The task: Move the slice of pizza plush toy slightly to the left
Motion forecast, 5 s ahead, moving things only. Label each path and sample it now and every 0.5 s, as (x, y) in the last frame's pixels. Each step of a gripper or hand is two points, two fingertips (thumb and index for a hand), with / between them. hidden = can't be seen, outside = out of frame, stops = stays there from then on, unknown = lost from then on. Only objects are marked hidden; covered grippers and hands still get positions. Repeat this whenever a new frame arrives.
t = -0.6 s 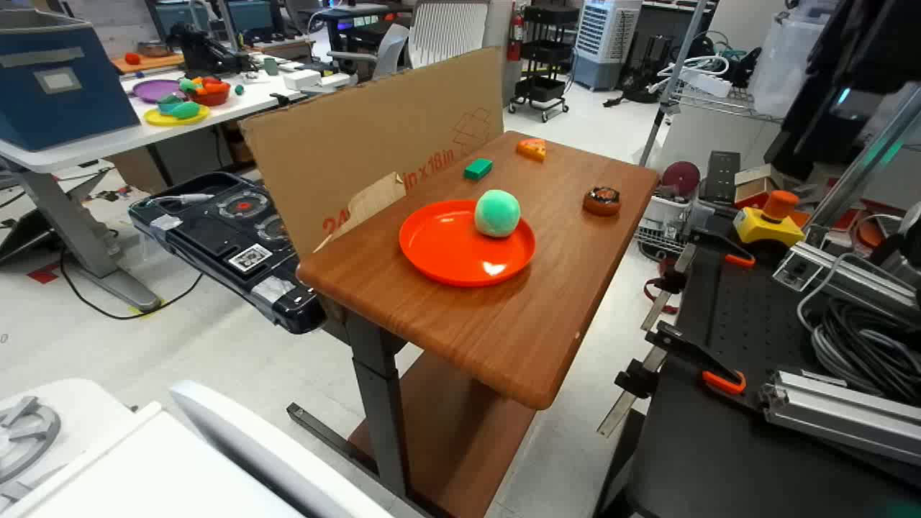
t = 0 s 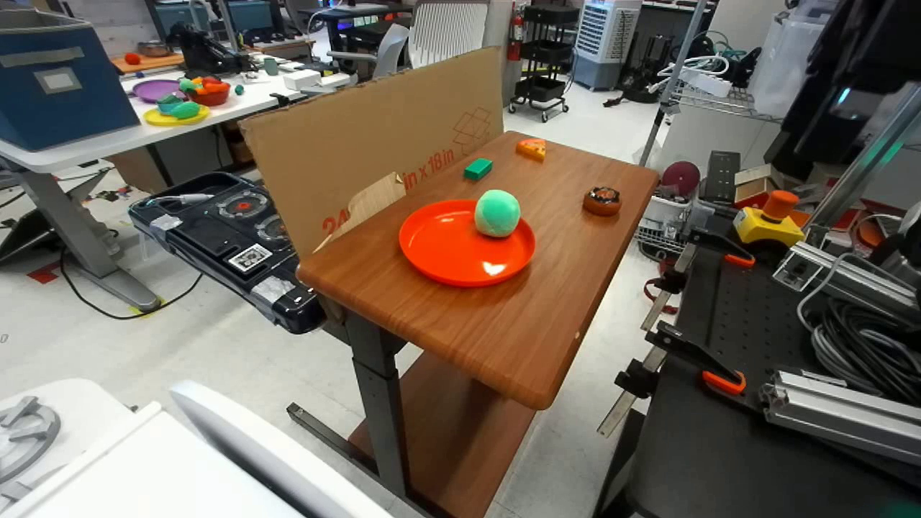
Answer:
orange pizza slice plush toy: (532, 150) (532, 150) (532, 150) (532, 150) (532, 150) (532, 150) (532, 150) (532, 150) (530, 144) (534, 152) (543, 167)
human hand: outside outside (905, 144)/(899, 155) (890, 162)/(882, 173) (866, 191)/(852, 203) outside outside (858, 213)/(840, 220) outside outside outside
gripper: (801, 129)/(822, 154) (760, 92)/(761, 100) (652, 8)/outside (589, 49)/(548, 36) (567, 83)/(528, 76) (551, 109)/(514, 106) (547, 138)/(511, 137) (545, 149)/(514, 150) (544, 141)/(517, 143) (542, 147)/(516, 153) (546, 163)/(523, 172)

